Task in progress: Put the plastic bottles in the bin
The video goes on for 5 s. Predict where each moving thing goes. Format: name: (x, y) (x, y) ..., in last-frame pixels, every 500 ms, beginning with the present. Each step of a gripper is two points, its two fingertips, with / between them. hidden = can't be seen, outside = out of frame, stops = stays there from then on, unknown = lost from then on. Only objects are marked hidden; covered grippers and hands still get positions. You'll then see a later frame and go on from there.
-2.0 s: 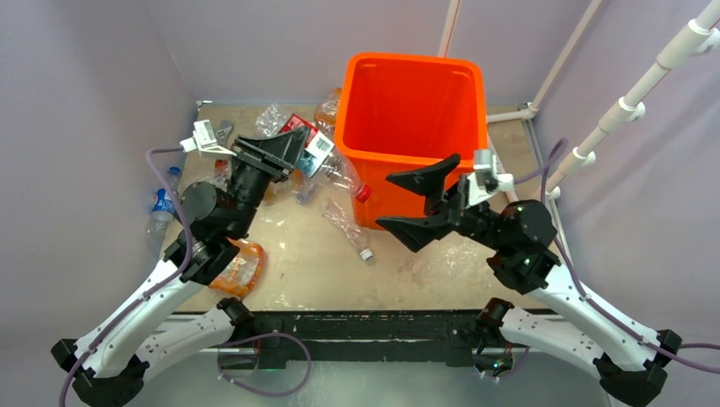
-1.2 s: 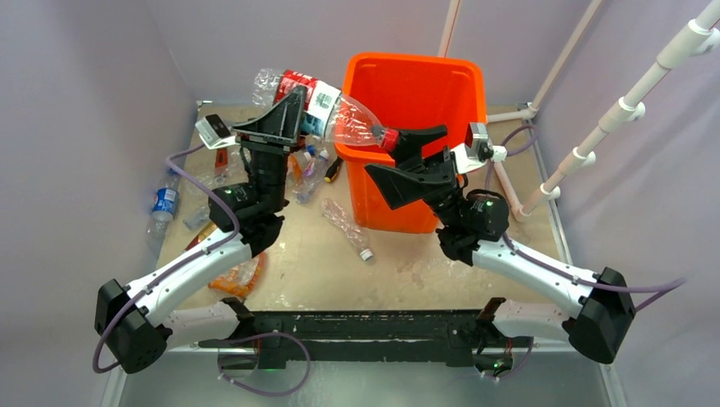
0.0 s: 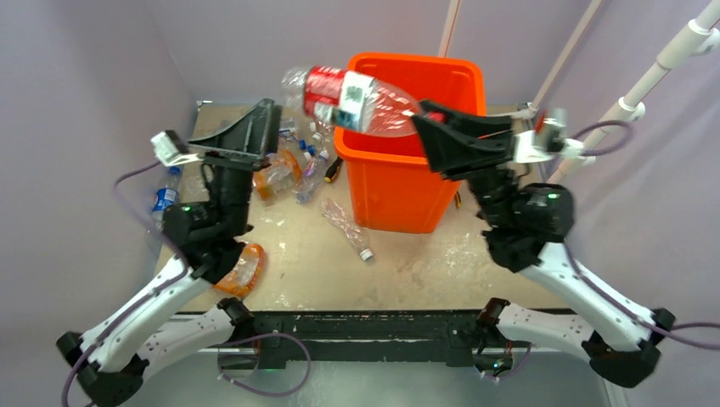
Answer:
large clear bottle with red label: (358, 101) (412, 96) (409, 131) (409, 143) hidden hidden hidden hidden hidden hidden hidden
wide bottle with orange label: (279, 175) (279, 175) (279, 175) (279, 175) (279, 175) (279, 175) (279, 175) (281, 175) (287, 180) (290, 186) (288, 187)
small clear bottle with purple tint: (312, 178) (312, 178) (312, 178) (312, 178) (312, 178) (312, 178) (312, 178) (312, 178) (320, 179) (326, 180) (326, 180)
robot's left gripper: (277, 103)/(269, 98) (249, 145)/(277, 130) (263, 177)/(299, 166) (275, 185)/(310, 177) (270, 187)/(305, 178) (242, 199)/(270, 179) (246, 182)/(274, 164) (243, 181)/(267, 161) (266, 193)/(282, 178) (257, 186)/(287, 171) (262, 175)/(294, 175)
robot's right gripper: (418, 111)/(425, 99) (457, 67)/(473, 65) (402, 116)/(417, 111) (404, 127)/(417, 123) (397, 128)/(436, 119) (424, 182)/(454, 156) (429, 200)/(457, 171) (437, 205)/(464, 174) (436, 205)/(464, 174) stops

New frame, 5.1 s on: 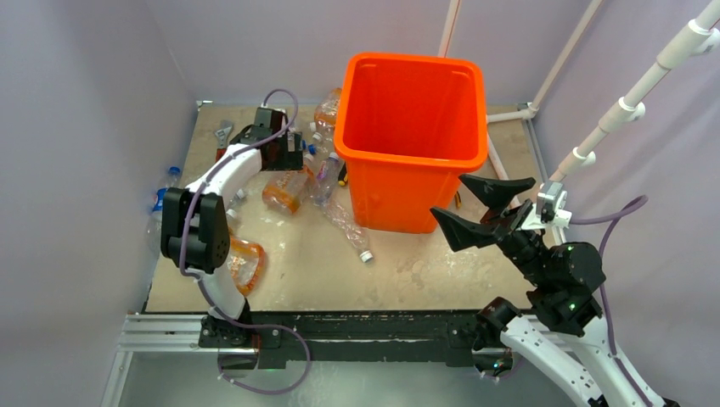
wide bottle with orange label: (288, 188) (289, 191) (297, 205) (299, 210) (297, 210) (292, 208) (287, 202) (276, 181) (276, 134) (332, 153) (360, 179)
orange bin: (411, 139) (411, 139) (411, 139) (412, 139) (420, 138) stops
robot's left gripper: (266, 169)/(298, 168) (278, 179)/(307, 177) (273, 196)/(305, 191) (288, 199)/(322, 206) (288, 209)/(318, 220) (278, 208)/(306, 221) (279, 207)/(295, 214) (272, 199)/(286, 203) (252, 137)/(269, 138) (331, 170)/(338, 186) (339, 189)/(342, 208)
robot's right gripper: (432, 204)/(459, 173) (434, 205)/(461, 174) (433, 206)/(459, 175) (431, 206)/(457, 176) (428, 206)/(454, 177) (428, 206)/(454, 177) (424, 205)/(450, 176) (419, 200)/(445, 173) (409, 192)/(428, 156) (393, 150)/(408, 109) (381, 136)/(394, 94)

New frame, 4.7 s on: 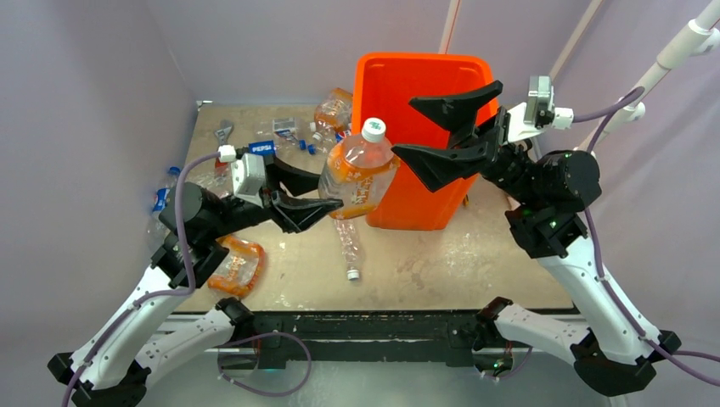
wide bottle with orange label: (359, 172) (361, 182) (361, 181) (367, 172) (435, 86) (440, 101) (434, 135) (428, 162) hidden hidden hidden
slim clear bottle with white cap: (348, 242) (348, 242) (348, 242) (348, 242) (348, 242) (348, 242) (348, 242) (348, 242) (348, 242) (344, 236) (335, 233)
robot's left gripper: (337, 181)/(342, 199) (339, 189)/(343, 208) (341, 188)/(344, 206) (323, 167)/(338, 210) (260, 148)/(293, 164) (253, 183)/(286, 170) (266, 206)/(296, 191) (292, 221)/(324, 212) (318, 232)/(344, 228) (335, 230)/(349, 228) (340, 231)/(344, 230)
robot's right gripper: (396, 142)/(411, 99) (377, 139)/(387, 96) (369, 143)/(374, 114) (374, 128)/(377, 118) (505, 29)/(519, 27) (425, 69)/(438, 69) (417, 94)/(445, 97) (431, 85)/(467, 85) (423, 179)/(445, 155) (428, 189)/(450, 162) (424, 194)/(445, 167)

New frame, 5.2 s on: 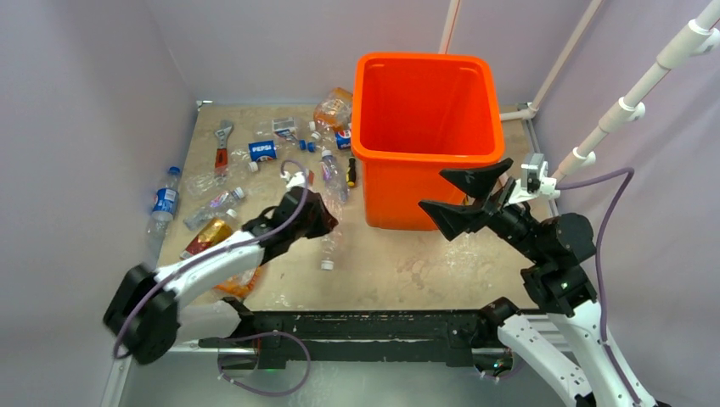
slim clear bottle with white cap: (331, 232) (293, 175) (260, 129) (261, 129) (264, 130) (275, 132) (320, 148) (347, 166) (334, 180) (330, 184) (334, 175)
robot's left gripper: (329, 222)/(334, 221) (264, 156)/(267, 154) (262, 122)/(260, 122) (260, 123)/(257, 124) (269, 125)/(267, 126) (272, 126)/(264, 127) (204, 118)/(239, 156) (325, 137)/(340, 190) (325, 156)/(335, 204) (336, 172)/(340, 195) (338, 172)/(340, 183)
robot's right gripper: (421, 198)/(440, 169) (391, 188)/(400, 156) (340, 190)/(350, 151) (308, 187)/(319, 151) (292, 175)/(303, 145) (295, 169)/(300, 159) (375, 165)/(384, 149) (375, 208)/(384, 194) (362, 208)/(367, 191) (351, 203)/(355, 186) (352, 212)/(360, 167)

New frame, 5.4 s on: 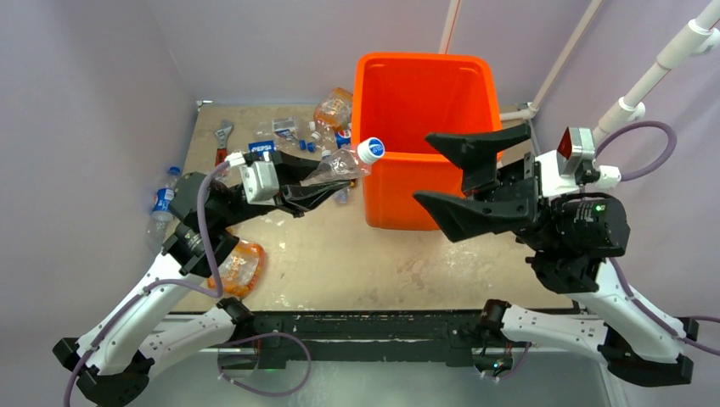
slim clear bottle with white cap: (338, 168) (336, 160) (341, 157) (360, 147) (380, 148) (399, 149) (411, 154) (405, 151) stops
robot's left gripper: (345, 166)/(349, 178) (344, 165)/(347, 177) (343, 163)/(347, 175) (308, 140)/(333, 185) (263, 129)/(300, 149) (250, 161)/(287, 149) (263, 171)/(296, 155) (293, 177)/(322, 164) (313, 175)/(340, 165) (316, 175)/(342, 167) (323, 174)/(329, 172)
robot's right gripper: (411, 188)/(422, 135) (345, 153)/(364, 115) (347, 131)/(353, 118) (398, 96)/(408, 84) (455, 15)/(470, 16) (409, 78)/(427, 79) (419, 84)/(452, 92) (427, 146)/(454, 136) (426, 167)/(452, 152) (420, 169)/(446, 154) (420, 170)/(446, 155)

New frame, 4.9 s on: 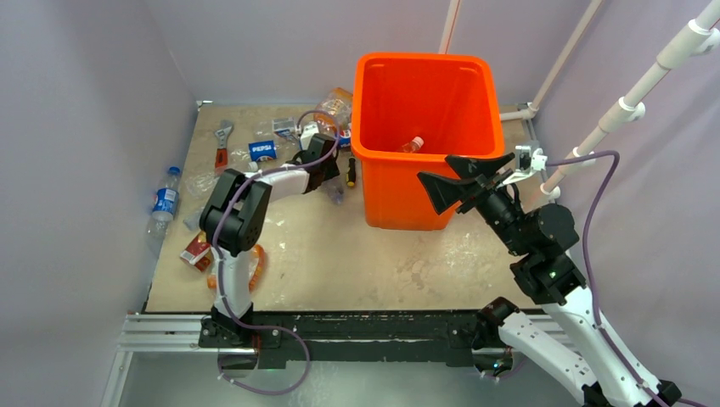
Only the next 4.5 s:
small clear bottle with purple tint: (331, 178) (307, 174) (288, 175) (298, 205) (303, 217) (305, 213) (344, 170) (403, 104) (440, 86) (434, 108)
robot's left gripper: (321, 173)/(332, 170) (302, 159)/(310, 157) (303, 166)/(309, 173) (314, 194)/(318, 205) (312, 197)/(315, 209) (310, 193)/(315, 207) (279, 168)/(303, 199) (266, 162)/(294, 185) (266, 167)/(296, 174) (257, 178)/(288, 178)
robot's right gripper: (420, 170)/(446, 155) (420, 166)/(445, 149) (366, 185)/(377, 151) (328, 194)/(337, 159) (296, 187)/(308, 161) (297, 180)/(303, 169) (357, 129)/(367, 118) (482, 50)/(498, 49) (466, 47)/(481, 51) (452, 81)/(464, 84)

